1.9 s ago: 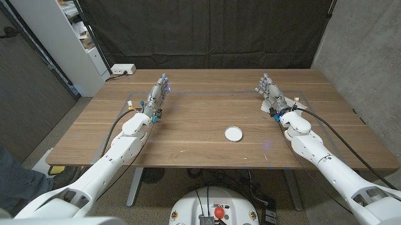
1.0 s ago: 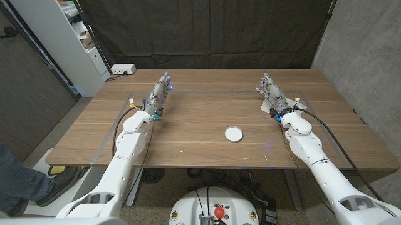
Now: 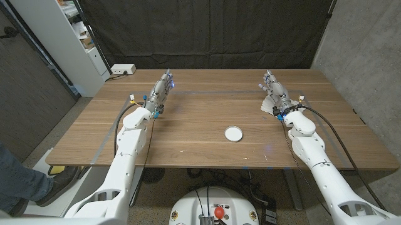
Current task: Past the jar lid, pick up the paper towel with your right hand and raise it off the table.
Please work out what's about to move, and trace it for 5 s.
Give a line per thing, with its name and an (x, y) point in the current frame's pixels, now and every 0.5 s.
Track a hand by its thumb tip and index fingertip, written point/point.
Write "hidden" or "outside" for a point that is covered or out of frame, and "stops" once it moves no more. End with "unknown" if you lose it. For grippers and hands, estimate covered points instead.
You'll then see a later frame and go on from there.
left robot hand: (171, 75)/(169, 69) (172, 75)/(170, 69) (173, 74)/(171, 68) (174, 73)/(172, 67) (175, 72)/(173, 66) (176, 71)/(174, 65) stops
right robot hand: (259, 85)/(268, 71) (260, 83)/(269, 70) (263, 82)/(272, 68) (266, 81)/(274, 67) (268, 81)/(275, 66) (271, 80)/(277, 66) (273, 79)/(278, 66) (274, 75)/(279, 66) stops

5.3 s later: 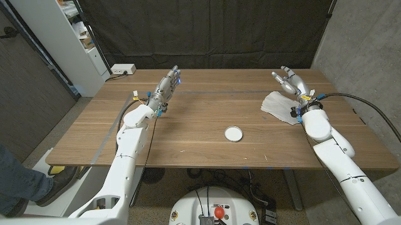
right robot hand: (273, 73)/(282, 67) (271, 76)/(282, 67) (270, 79)/(283, 68) (269, 81)/(282, 69) (270, 83)/(282, 70) (271, 85)/(282, 71) (272, 87)/(283, 73) (272, 88)/(283, 76) (273, 90)/(284, 78) (273, 92)/(284, 80) (273, 94)/(285, 81)

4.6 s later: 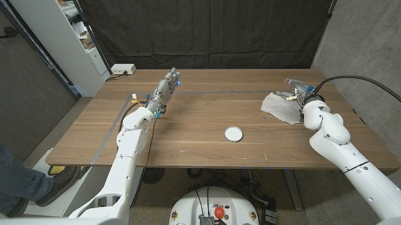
right robot hand: (273, 92)/(284, 80) (273, 94)/(285, 81) (274, 96)/(286, 84) (275, 98)/(287, 86) (277, 99)/(288, 89) (278, 101)/(290, 91) (280, 102)/(292, 93) (281, 104)/(292, 94) (281, 105)/(292, 96) (282, 106)/(293, 98) (282, 107)/(293, 99)

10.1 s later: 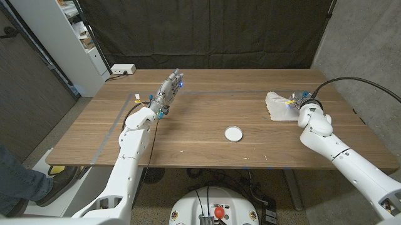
white paper towel: (284, 107) (283, 105) (282, 103) (281, 100) (281, 97) (282, 94) (282, 91) (283, 88) (283, 86) stops
right robot hand: (289, 105)/(291, 103) (288, 102)/(291, 99) (287, 99)/(289, 97) (285, 97)/(288, 94) (284, 95)/(288, 92) (285, 92)/(288, 89) (286, 88)/(288, 85) (286, 85)/(289, 82) (286, 82)/(289, 79) stops

